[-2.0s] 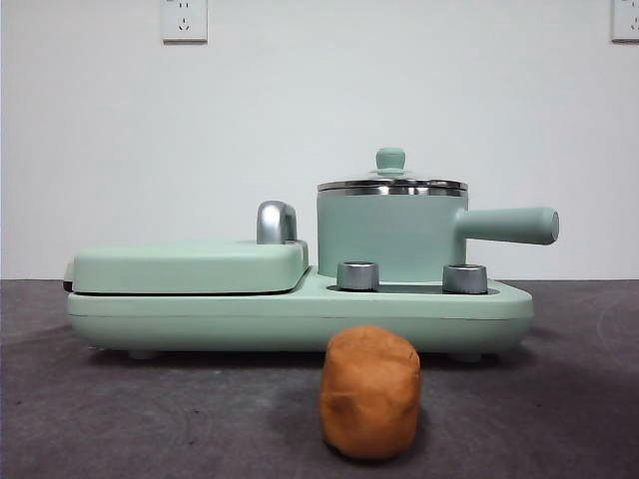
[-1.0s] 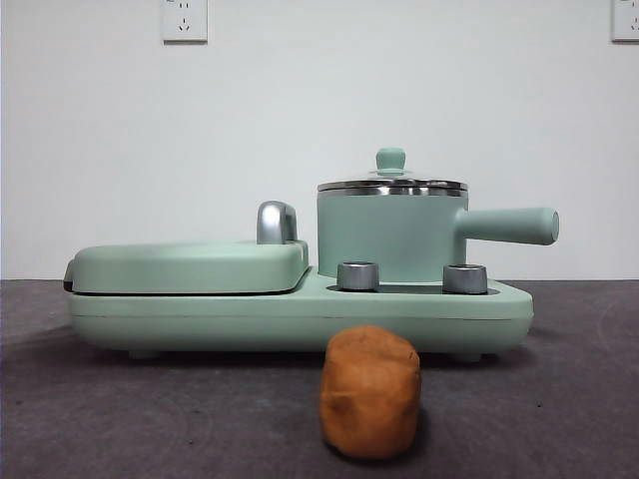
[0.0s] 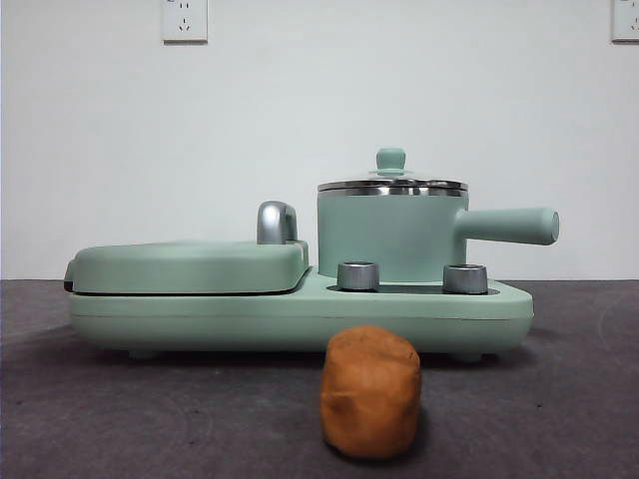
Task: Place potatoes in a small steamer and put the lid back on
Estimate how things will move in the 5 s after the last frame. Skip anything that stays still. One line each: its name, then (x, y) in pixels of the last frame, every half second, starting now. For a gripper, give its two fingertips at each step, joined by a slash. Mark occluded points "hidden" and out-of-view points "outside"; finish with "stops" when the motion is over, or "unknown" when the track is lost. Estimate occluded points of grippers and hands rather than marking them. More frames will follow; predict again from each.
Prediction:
glass lid with green knob: (392, 177) (392, 177) (392, 177) (392, 177) (392, 177) (392, 177) (389, 169) (359, 120) (266, 9) hidden hidden
left gripper: outside (209, 7)/(267, 0) (317, 60)/(380, 14) (352, 143)/(416, 122) (361, 163)/(424, 152) (367, 169)/(420, 161) (375, 161)/(404, 161) (359, 129)/(390, 127) outside outside outside
right gripper: outside outside outside outside outside outside outside outside (528, 17)/(612, 89) (411, 124)/(533, 186) (333, 234)/(471, 264)

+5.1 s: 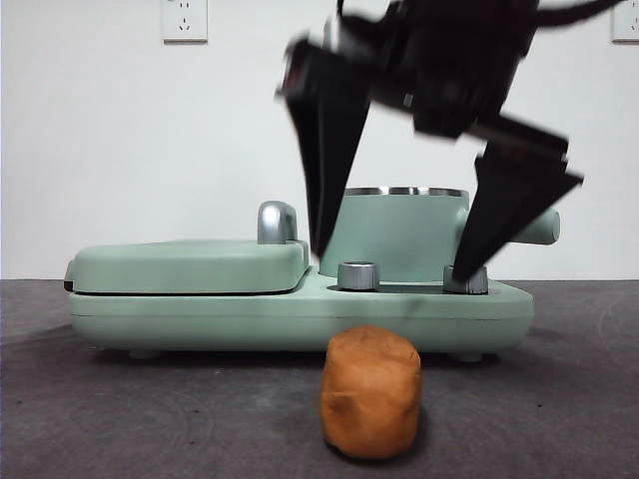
glass lid with green knob: hidden hidden hidden hidden hidden hidden hidden hidden (315, 43) (371, 114) (395, 164)
orange-brown potato: (370, 392) (370, 392) (372, 366) (373, 286) (375, 176) hidden hidden hidden hidden hidden hidden
left gripper: outside outside outside outside outside outside outside outside outside (353, 100)/(386, 96) (380, 154)/(410, 153)
right gripper: (318, 256)/(458, 280) (310, 352)/(446, 356) (313, 358)/(425, 355) (324, 280)/(409, 271) (345, 172)/(402, 173) (368, 189)/(412, 189) (370, 152)/(428, 161) (366, 98)/(440, 119) outside outside outside

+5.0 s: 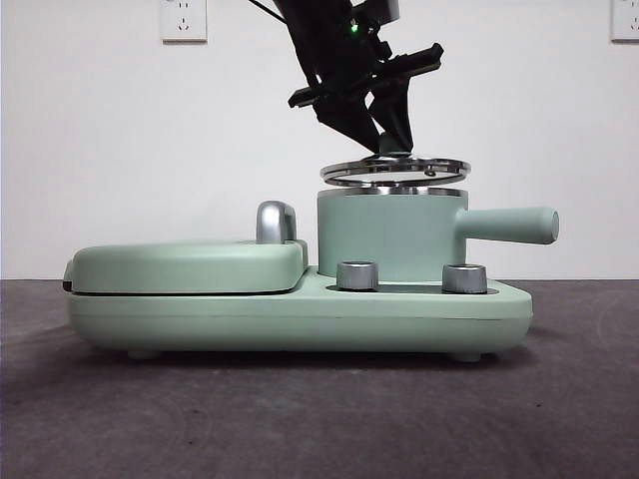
glass lid with green knob: (395, 164) (394, 170) (393, 173) stops
left gripper: (380, 154)/(410, 153) (379, 162)/(409, 161) (379, 166)/(409, 165) (379, 168)/(409, 167) (361, 151)/(402, 144) (322, 106)/(388, 83) (223, 53)/(298, 5) outside outside outside outside

